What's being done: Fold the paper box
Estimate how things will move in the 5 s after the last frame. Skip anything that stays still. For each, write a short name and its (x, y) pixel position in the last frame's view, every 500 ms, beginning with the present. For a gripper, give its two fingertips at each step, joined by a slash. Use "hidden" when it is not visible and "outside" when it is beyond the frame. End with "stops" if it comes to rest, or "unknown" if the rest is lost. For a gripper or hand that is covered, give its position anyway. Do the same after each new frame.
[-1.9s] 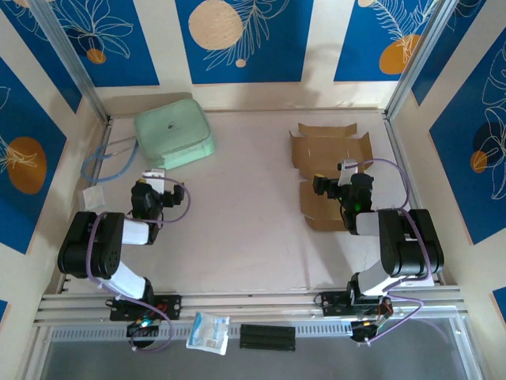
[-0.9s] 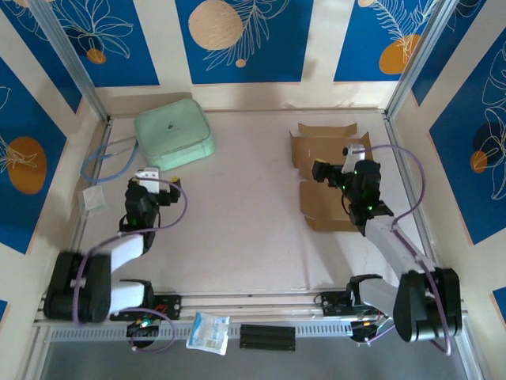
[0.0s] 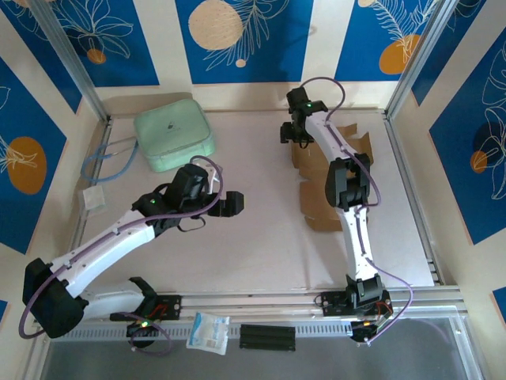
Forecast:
brown cardboard box: (332, 177) (331, 176) (291, 203) (290, 207) (288, 211) (284, 218) (268, 213) (260, 218) (250, 215) (241, 211) (237, 204)
robot's left gripper: (215, 199)/(241, 200) (208, 200)/(235, 201) (189, 203)/(213, 193) (213, 211)/(229, 202) (236, 208)/(244, 204) (233, 200)/(233, 200) (225, 188)/(225, 188) (224, 186)/(224, 186) (221, 184)/(221, 185) (208, 178)/(215, 178) (204, 169)/(212, 161)
robot's right gripper: (287, 140)/(303, 139) (290, 154)/(290, 154) (247, 195)/(247, 195) (263, 168)/(278, 165) (293, 157)/(314, 157) (287, 170)/(303, 169) (278, 151)/(300, 141) (265, 162)/(276, 151) (273, 166)/(277, 161) (267, 164)/(267, 163) (249, 160)/(249, 159)

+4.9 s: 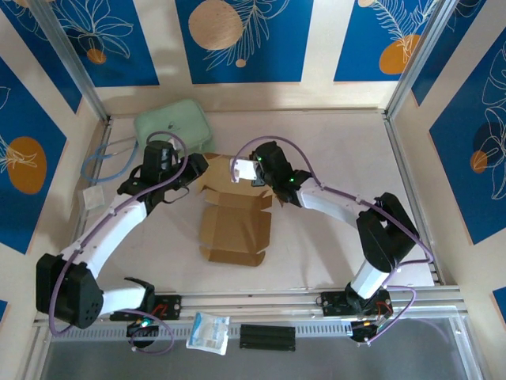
robot's left gripper: (198, 169)/(206, 163) (209, 166)/(216, 158) (214, 159)/(220, 151) (217, 157)/(220, 153) (192, 165)/(199, 163) (212, 201)/(221, 201) (208, 190)/(221, 191) (218, 194)/(227, 194) (231, 196)/(239, 194) (225, 193)/(234, 191) (191, 168)/(205, 166)

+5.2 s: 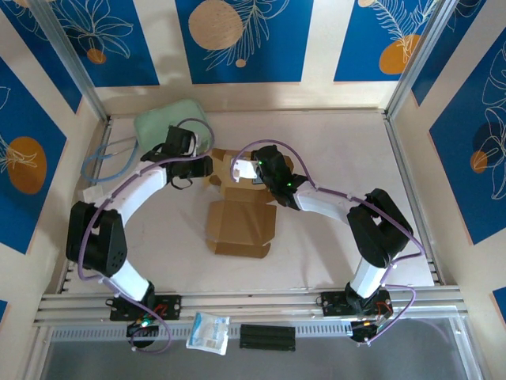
brown cardboard box: (244, 201) (244, 203) (237, 205) (238, 205) (239, 205) (241, 203) (240, 200) (241, 205) (240, 207) (234, 208) (233, 212)
robot's left gripper: (195, 168)/(209, 167) (207, 165)/(207, 165) (210, 162)/(211, 163) (212, 164)/(212, 164) (213, 164)/(213, 164) (216, 163)/(216, 163) (219, 163)/(219, 163) (223, 175)/(223, 175) (226, 180)/(227, 180) (225, 182)/(225, 182) (230, 181)/(230, 181)
robot's right gripper: (254, 156)/(255, 156) (252, 157)/(252, 157) (243, 182)/(246, 161) (262, 133)/(278, 123) (249, 159)/(260, 158) (248, 167)/(258, 164) (248, 166)/(258, 163) (248, 170)/(258, 166) (246, 174)/(259, 169) (242, 177)/(261, 169) (238, 175)/(258, 166)

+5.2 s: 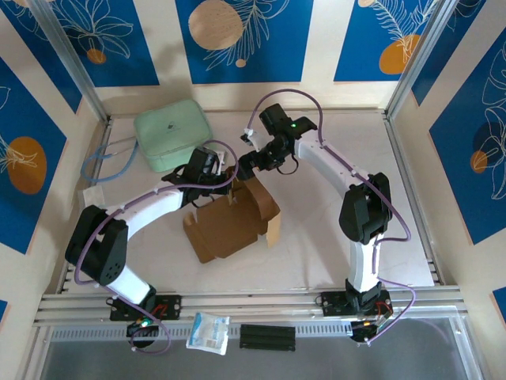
brown cardboard box: (233, 215) (238, 215) (241, 216) (241, 217) (241, 218) (243, 220) (246, 222) (250, 220) (254, 218) stops
robot's left gripper: (230, 182)/(230, 182) (229, 182)/(229, 182) (230, 182)/(231, 182) (236, 185)/(240, 184) (225, 180)/(240, 183) (187, 148)/(211, 166) (212, 162)/(219, 183) (224, 168)/(227, 185) (224, 164)/(227, 182) (226, 163)/(228, 180) (218, 159)/(221, 176)
robot's right gripper: (239, 177)/(259, 168) (246, 184)/(263, 177) (246, 187)/(259, 181) (249, 186)/(261, 180) (251, 187)/(262, 180) (253, 190)/(262, 183) (254, 191)/(263, 183) (258, 188)/(265, 178) stops

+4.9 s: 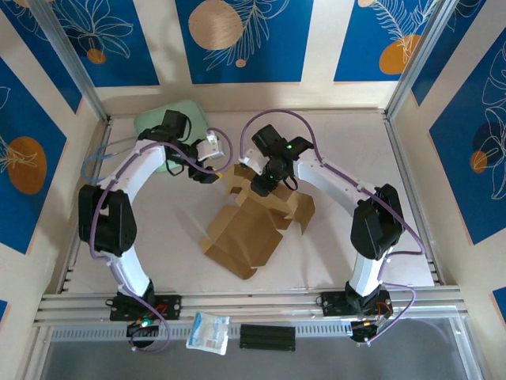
brown cardboard box: (256, 219) (256, 219) (258, 219) (260, 220) (256, 216) (256, 217) (258, 217) (259, 214) (260, 213) (264, 213) (267, 216)
robot's left gripper: (218, 159)/(220, 176) (232, 170)/(233, 183) (237, 176)/(237, 186) (243, 188)/(245, 197) (245, 184)/(247, 191) (252, 177)/(256, 183) (256, 183)/(257, 183) (260, 180)/(262, 182) stops
robot's right gripper: (260, 189)/(267, 178) (261, 188)/(268, 177) (261, 187)/(268, 177) (263, 188)/(270, 178) (262, 186)/(269, 176) (261, 185)/(269, 176) (263, 186)/(271, 177) (266, 184)/(275, 175) (266, 183)/(275, 175) (265, 189)/(280, 175) (297, 167)/(320, 170)

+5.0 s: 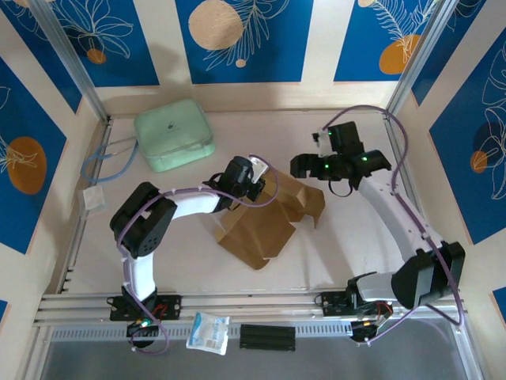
robot's left gripper: (261, 181)/(262, 181) (248, 189)/(257, 193) (238, 189)/(258, 195) (230, 163)/(253, 167) (242, 173)/(262, 172) (243, 182)/(258, 179) stops
robot's right gripper: (294, 169)/(317, 169) (301, 168)/(323, 182) (296, 169)/(319, 181) (289, 172)/(312, 184) (282, 182)/(305, 193) (277, 181)/(292, 188) (276, 183)/(297, 191) (270, 210)/(290, 216) (271, 198)/(296, 205) (278, 200)/(304, 206) (278, 198)/(296, 203)

